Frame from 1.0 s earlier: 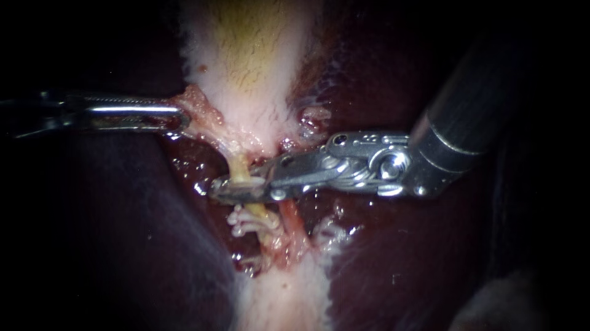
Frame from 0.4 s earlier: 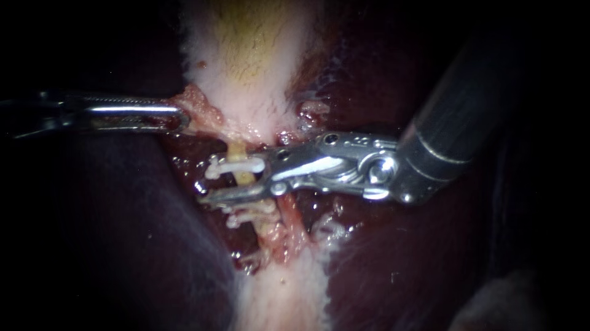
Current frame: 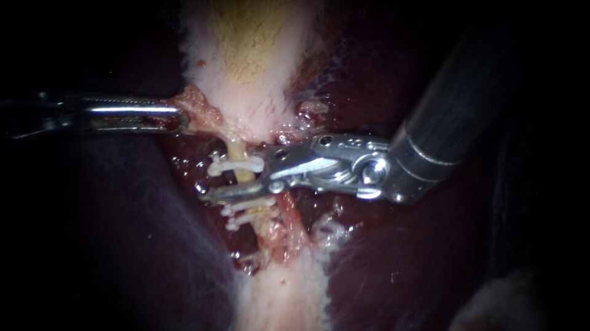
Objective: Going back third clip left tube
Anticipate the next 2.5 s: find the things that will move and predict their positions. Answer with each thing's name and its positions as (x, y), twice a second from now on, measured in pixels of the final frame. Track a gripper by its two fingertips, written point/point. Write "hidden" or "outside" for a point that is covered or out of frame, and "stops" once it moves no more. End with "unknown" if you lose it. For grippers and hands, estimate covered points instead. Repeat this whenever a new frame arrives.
right gripper: (214, 156)/(200, 197) (232, 149)/(224, 191) (287, 152)/(278, 201) (341, 157)/(338, 211) (346, 162)/(347, 218) (349, 163)/(350, 219)

